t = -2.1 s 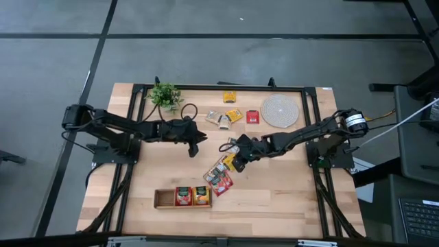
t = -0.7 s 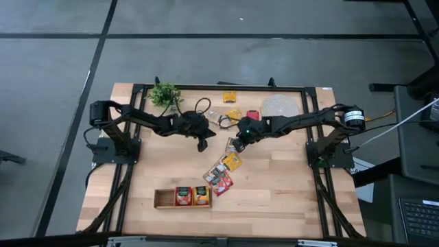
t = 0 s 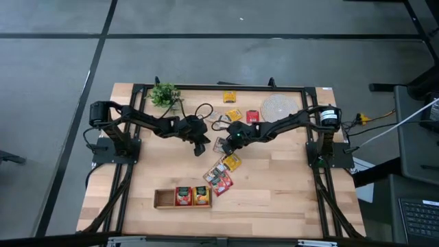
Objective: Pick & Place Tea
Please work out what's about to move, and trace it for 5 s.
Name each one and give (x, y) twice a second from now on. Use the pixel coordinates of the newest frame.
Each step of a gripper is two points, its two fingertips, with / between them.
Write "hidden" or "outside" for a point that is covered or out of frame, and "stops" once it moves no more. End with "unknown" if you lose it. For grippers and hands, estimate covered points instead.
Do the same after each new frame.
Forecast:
beige tea bag: (220, 145) (219, 143) (219, 141) (217, 141) (213, 139) (207, 132) (205, 132) (206, 137) (206, 139) stops
robot's left gripper: (211, 142)/(211, 142) (210, 143)/(211, 145) (214, 143)/(217, 146) (215, 146)/(215, 146) (209, 142)/(209, 142) (202, 137)/(202, 137) (202, 136)/(202, 136) (202, 135)/(203, 137) (205, 131)/(205, 136) (204, 133)/(205, 137) (204, 137)/(204, 137)
robot's right gripper: (225, 146)/(225, 146) (223, 143)/(223, 143) (223, 143)/(223, 143) (221, 142)/(221, 142) (217, 149)/(219, 147) (209, 142)/(210, 139) (207, 139)/(207, 139) (209, 143)/(209, 143) (210, 145)/(210, 145) stops

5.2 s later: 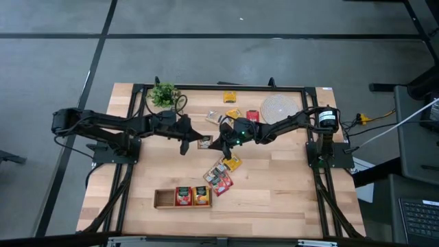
beige tea bag: (205, 142) (189, 161) (173, 180) (165, 190) (167, 192) stops
beige tea bag: (222, 165) (222, 165) (222, 165) (222, 165) (222, 165) (222, 165) (222, 165) (222, 165) (222, 164) (220, 162) (218, 154)
yellow tea bag: (232, 162) (233, 163) (233, 164) (233, 164) (233, 164) (233, 164) (233, 163) (233, 162) (232, 162) (229, 159) (227, 141)
robot's left gripper: (204, 138)/(204, 138) (188, 155)/(188, 155) (172, 175)/(172, 175) (164, 185)/(164, 185) (167, 187)/(167, 187) (167, 185)/(167, 188) (168, 180)/(168, 185) (180, 154)/(181, 158) (188, 141)/(189, 144) (199, 142)/(201, 145) (202, 144)/(203, 147)
robot's right gripper: (209, 147)/(209, 146) (211, 156)/(211, 155) (210, 160)/(210, 159) (210, 164)/(210, 163) (210, 164)/(210, 163) (210, 164)/(210, 163) (214, 167)/(214, 167) (222, 167)/(222, 166) (235, 163)/(235, 163) (236, 160)/(236, 160) (232, 142)/(232, 142)

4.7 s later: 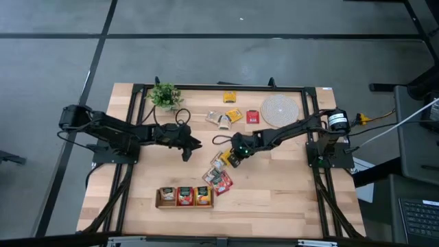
beige tea bag: (219, 161) (217, 150) (216, 150) (215, 151) (213, 151) (212, 152) (212, 152) (212, 152) (209, 152) (197, 152) (184, 156)
yellow tea bag: (228, 157) (227, 130) stops
robot's left gripper: (202, 143)/(203, 146) (203, 144)/(204, 147) (203, 144)/(204, 147) (204, 140)/(205, 143) (204, 140)/(205, 143) (201, 142)/(203, 145) (204, 144)/(208, 147) (208, 148)/(211, 151) (208, 151)/(208, 151) (197, 147)/(197, 147) (181, 155)/(181, 155)
robot's right gripper: (236, 155)/(236, 155) (233, 131)/(233, 131) (221, 147)/(221, 147) (223, 158)/(223, 158) (222, 157)/(222, 156) (220, 156)/(220, 156) (220, 155)/(220, 155) (219, 154)/(219, 154) (219, 154)/(219, 153) (217, 157)/(218, 155) (216, 156)/(217, 154)

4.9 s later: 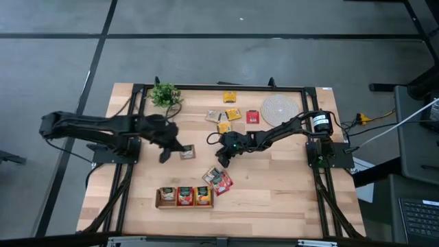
beige tea bag: (187, 152) (171, 173) (163, 189) (166, 189) (167, 189) (167, 195) stops
yellow tea bag: (224, 128) (224, 128) (224, 128) (224, 128) (224, 128) (224, 128) (224, 128) (224, 128) (224, 128) (222, 131) (214, 142)
robot's left gripper: (185, 151)/(185, 151) (168, 172)/(168, 172) (161, 186)/(161, 186) (164, 186)/(164, 187) (165, 185)/(165, 186) (166, 183)/(165, 187) (173, 170)/(173, 174) (187, 153)/(187, 156) (196, 138)/(198, 140) (205, 140)/(206, 142) (204, 139)/(205, 142)
robot's right gripper: (216, 156)/(217, 154) (215, 156)/(217, 154) (215, 157)/(217, 156) (215, 159)/(217, 158) (215, 159)/(216, 157) (215, 159)/(216, 157) (209, 152)/(210, 151) (225, 142)/(226, 142) (233, 128)/(233, 128) (227, 129)/(227, 129) (214, 146)/(214, 146)

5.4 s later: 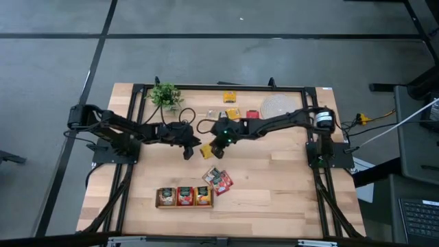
yellow tea bag: (207, 151) (208, 150) (212, 151) (212, 151) (212, 151) (211, 152) (209, 152) (212, 134) (215, 119) (213, 114) (213, 113)
robot's left gripper: (201, 141)/(202, 143) (204, 145)/(204, 145) (203, 150)/(203, 150) (204, 150)/(204, 150) (204, 150)/(204, 150) (202, 149)/(203, 150) (196, 143)/(198, 147) (198, 139)/(203, 142) (207, 116)/(209, 114) (206, 113)/(208, 111) (205, 112)/(207, 110)
robot's right gripper: (211, 146)/(211, 146) (216, 153)/(216, 153) (222, 151)/(223, 150) (220, 154)/(225, 150) (217, 155)/(220, 152) (218, 153)/(219, 153) (215, 152)/(215, 152) (218, 134)/(218, 134) (220, 119)/(220, 119) (215, 114)/(215, 114) (214, 113)/(214, 113)

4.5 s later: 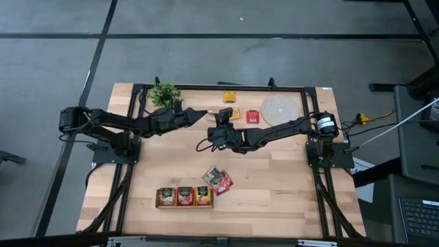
yellow tea bag: (213, 114) (213, 113) (210, 114) (207, 115) (207, 115) (206, 116) (205, 124) (205, 138) (204, 146) (204, 149) (204, 150)
robot's left gripper: (206, 113)/(208, 111) (205, 112)/(207, 110) (204, 110)/(207, 109) (203, 109)/(206, 108) (203, 109)/(207, 108) (205, 109)/(205, 109) (206, 111)/(206, 111) (211, 128)/(211, 128) (210, 144)/(210, 144) stops
robot's right gripper: (215, 114)/(215, 114) (214, 113)/(214, 113) (211, 117)/(211, 117) (210, 120)/(210, 120) (210, 120)/(210, 120) (210, 120)/(210, 120) (210, 128)/(211, 121) (219, 150)/(221, 138) (214, 150)/(216, 140) (211, 151)/(212, 145) (211, 150)/(211, 150)

